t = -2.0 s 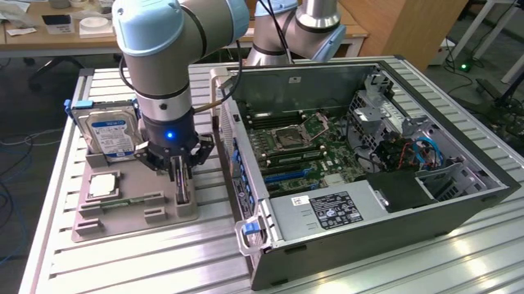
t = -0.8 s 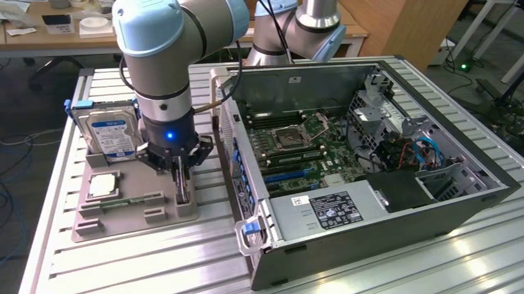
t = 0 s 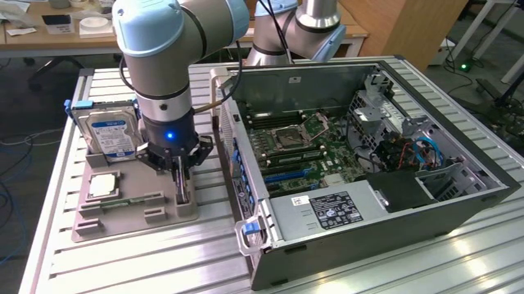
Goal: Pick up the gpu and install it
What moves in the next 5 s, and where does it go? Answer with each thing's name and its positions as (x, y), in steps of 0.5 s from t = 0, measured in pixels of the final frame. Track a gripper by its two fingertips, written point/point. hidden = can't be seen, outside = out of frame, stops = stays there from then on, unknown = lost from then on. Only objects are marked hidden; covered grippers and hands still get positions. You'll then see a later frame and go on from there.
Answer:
graphics card: (182, 177) (182, 177) (182, 177) (181, 175) (180, 173) (179, 170) (178, 166) (177, 161) (176, 157) (175, 153) (175, 149)
gripper: (186, 177)/(176, 178) (186, 177)/(176, 178) (186, 177)/(176, 178) (186, 177)/(176, 178) (186, 174)/(176, 176) (185, 169)/(175, 171) (184, 165)/(174, 166) (183, 159)/(173, 161) (183, 155)/(172, 156) (182, 151)/(172, 153) (182, 148)/(171, 149)

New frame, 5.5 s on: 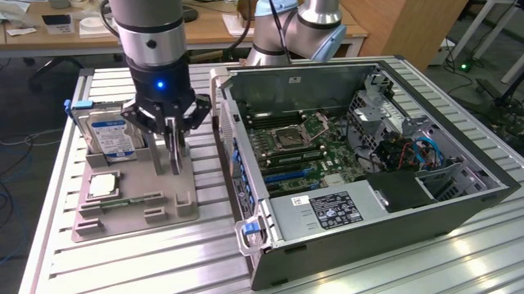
graphics card: (174, 145) (173, 139) (172, 132) (171, 126) (170, 120) (169, 115) (168, 109) (167, 101) (166, 93) stops
gripper: (181, 144)/(170, 145) (180, 137)/(169, 138) (179, 130)/(168, 131) (178, 125)/(166, 126) (177, 120)/(166, 121) (177, 115)/(165, 116) (176, 110)/(164, 111) (175, 103)/(162, 104) (174, 95)/(161, 96) stops

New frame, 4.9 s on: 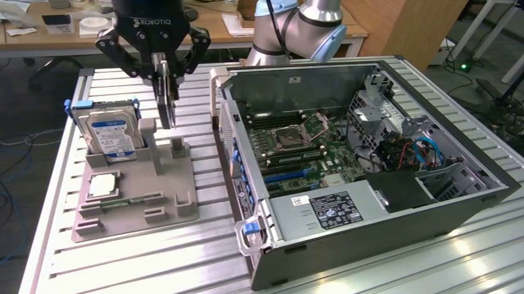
graphics card: (165, 92) (165, 90) (164, 83) (166, 80) (169, 79) (173, 79) (179, 79) (185, 79) (190, 78) (196, 78) (202, 78)
gripper: (174, 97)/(161, 98) (174, 96)/(161, 97) (174, 89)/(160, 90) (174, 86)/(160, 87) (177, 86)/(163, 87) (183, 86)/(169, 86) (188, 85)/(175, 86) (193, 85)/(180, 86) (198, 84)/(185, 85) (203, 84)/(190, 85) (206, 84)/(193, 85)

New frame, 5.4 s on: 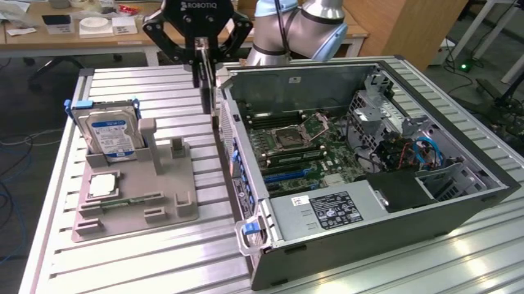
graphics card: (206, 78) (213, 77) (220, 77) (227, 76) (234, 76) (240, 76) (246, 76) (251, 75) (257, 75) (262, 75) (266, 74)
gripper: (212, 84)/(199, 84) (219, 83)/(206, 84) (226, 82)/(214, 83) (232, 82)/(220, 83) (237, 82)/(224, 83) (241, 82)/(229, 83) (246, 82)/(234, 82) (252, 81)/(240, 82) (257, 81)/(246, 82) (262, 81)/(251, 81) (267, 80)/(255, 81)

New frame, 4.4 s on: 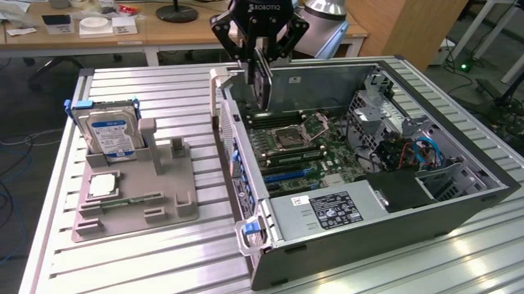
graphics card: (261, 75) (265, 75) (270, 74) (276, 74) (280, 73) (285, 73) (289, 73) (293, 73) (297, 73) (301, 73) (305, 73)
gripper: (261, 81)/(250, 81) (266, 80)/(254, 81) (270, 80)/(259, 81) (275, 80)/(264, 80) (279, 79)/(268, 80) (283, 79)/(272, 80) (287, 79)/(276, 80) (290, 79)/(279, 79) (294, 78)/(284, 79) (299, 78)/(288, 79) (302, 78)/(291, 79)

